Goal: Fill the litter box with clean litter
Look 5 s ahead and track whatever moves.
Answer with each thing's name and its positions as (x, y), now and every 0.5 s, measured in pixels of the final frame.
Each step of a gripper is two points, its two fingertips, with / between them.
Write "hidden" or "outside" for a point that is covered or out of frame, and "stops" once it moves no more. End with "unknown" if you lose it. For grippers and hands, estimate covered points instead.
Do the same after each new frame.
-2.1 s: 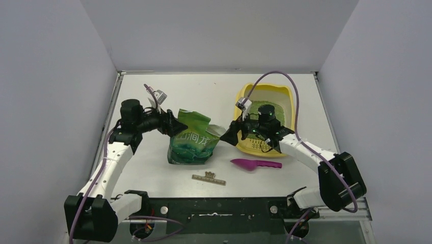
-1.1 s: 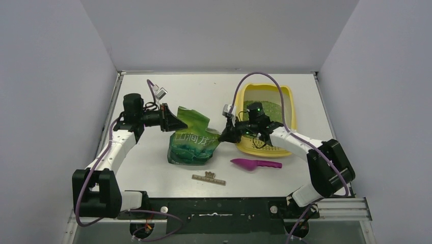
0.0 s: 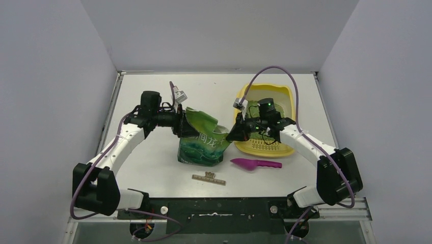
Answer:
robot's left gripper: (197, 128)/(200, 133) (194, 126)/(194, 126) (191, 129)/(192, 129) (191, 131)/(191, 131) (189, 129)/(191, 131) (188, 129)/(191, 131) (190, 128)/(192, 130) (190, 127)/(193, 129) (190, 128)/(192, 129) stops
robot's right gripper: (226, 138)/(226, 137) (229, 136)/(229, 136) (224, 137)/(227, 131) (210, 135)/(214, 124) (202, 127)/(202, 127) (209, 129)/(215, 130) (217, 132)/(222, 133) (214, 133)/(214, 134) (227, 125)/(234, 125) (230, 150)/(235, 138) (227, 137)/(238, 128)

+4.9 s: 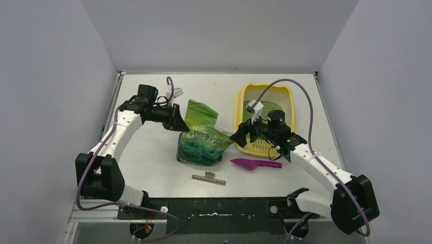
robot's left gripper: (189, 130)/(189, 130) (187, 129)/(187, 129) (182, 125)/(184, 126) (194, 124)/(194, 124) (195, 124)/(195, 124) (192, 124)/(192, 124) (189, 128)/(189, 128) (187, 129)/(187, 129) (185, 128)/(187, 128) (183, 128)/(186, 129) (182, 123)/(186, 127)
robot's right gripper: (230, 137)/(241, 126) (219, 135)/(223, 132) (217, 131)/(218, 131) (221, 129)/(222, 129) (223, 128)/(226, 128) (223, 126)/(223, 127) (222, 127)/(222, 127) (229, 134)/(233, 136) (228, 134)/(238, 118) (218, 144)/(220, 127) (215, 140)/(216, 123)

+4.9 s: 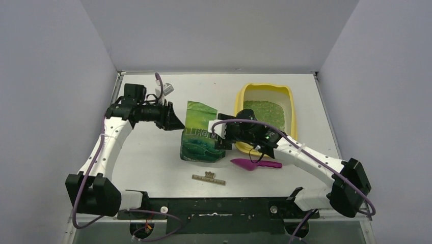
green litter bag: (203, 133) (203, 135) (204, 140) (204, 145) (202, 147) (201, 148) (202, 150) (206, 152) (206, 152) (206, 149) (206, 146)
robot's left gripper: (181, 124)/(185, 126) (190, 121)/(193, 130) (202, 125)/(202, 138) (200, 133)/(200, 135) (199, 135)/(199, 136) (194, 136)/(194, 137) (201, 135)/(200, 145) (202, 140)/(202, 141) (202, 139)/(202, 140) (201, 138)/(201, 139) (192, 135)/(192, 136)
robot's right gripper: (215, 140)/(217, 123) (215, 136)/(216, 126) (214, 139)/(215, 129) (215, 139)/(215, 130) (219, 143)/(221, 130) (215, 142)/(215, 140) (213, 143)/(213, 141) (217, 143)/(218, 133) (226, 152)/(228, 139) (225, 144)/(225, 142) (220, 132)/(221, 130)

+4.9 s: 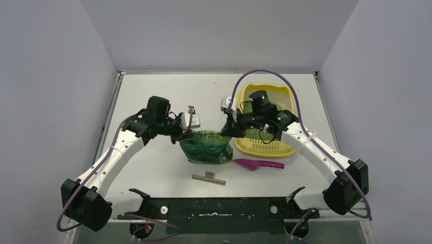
long beige bag clip: (209, 179) (209, 179) (209, 179) (209, 179) (209, 179) (209, 179) (209, 179) (209, 179) (208, 179) (205, 179) (200, 176)
robot's left gripper: (193, 135)/(193, 136) (194, 138)/(194, 139) (194, 138)/(194, 139) (194, 138)/(194, 139) (191, 131)/(194, 142) (175, 111)/(189, 128) (148, 123)/(169, 131) (143, 136)/(164, 141) stops
robot's right gripper: (221, 133)/(221, 132) (224, 141)/(224, 139) (211, 144)/(213, 130) (210, 141)/(211, 134) (221, 142)/(230, 121) (227, 153)/(241, 146) (213, 177)/(227, 166) (205, 180)/(218, 171) (202, 176)/(214, 170) (202, 177)/(211, 171) (199, 176)/(200, 174)

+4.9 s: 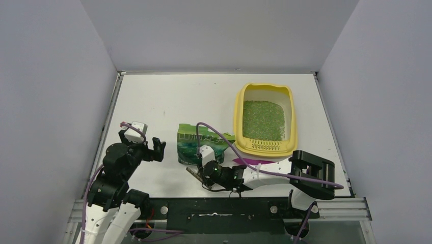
long beige bag clip: (200, 178) (200, 169) (200, 161) (213, 138) (214, 133) (214, 135) (212, 134) (209, 133) (210, 136) stops
robot's left gripper: (144, 137)/(165, 142) (143, 137)/(164, 141) (148, 136)/(167, 138) (166, 117)/(181, 121) (191, 120)/(202, 124) (199, 117)/(208, 118) (205, 121)/(209, 122) (204, 122)/(207, 123) (205, 123)/(207, 124) (207, 125)/(210, 126) (208, 126)/(210, 126)
robot's right gripper: (201, 175)/(204, 173) (196, 180)/(197, 178) (203, 161)/(204, 159) (220, 133)/(222, 132) (216, 135)/(218, 134) (214, 136)/(216, 135) (213, 136)/(214, 135) (208, 142)/(221, 132) (212, 141)/(230, 130) (212, 140)/(223, 133) (211, 139)/(220, 133)

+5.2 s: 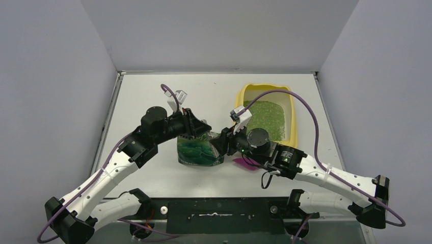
long beige bag clip: (212, 138) (213, 137) (214, 137) (214, 136) (211, 137) (208, 137) (208, 137) (208, 137) (208, 137) (212, 136) (232, 125)
robot's left gripper: (208, 126)/(211, 127) (207, 126)/(212, 127) (196, 124)/(211, 129) (206, 123)/(215, 124) (209, 124)/(212, 124) (206, 125)/(209, 125) (206, 125)/(209, 125) (206, 125)/(209, 125) (207, 125)/(210, 126) (189, 123)/(205, 125) (180, 126)/(194, 141)
robot's right gripper: (211, 139)/(218, 134) (212, 138)/(216, 135) (216, 136)/(221, 133) (212, 138)/(216, 135) (208, 139)/(216, 133) (204, 143)/(215, 134) (205, 141)/(216, 133) (206, 140)/(215, 133) (207, 138)/(213, 134) (214, 135)/(216, 133) (235, 123)/(238, 122)

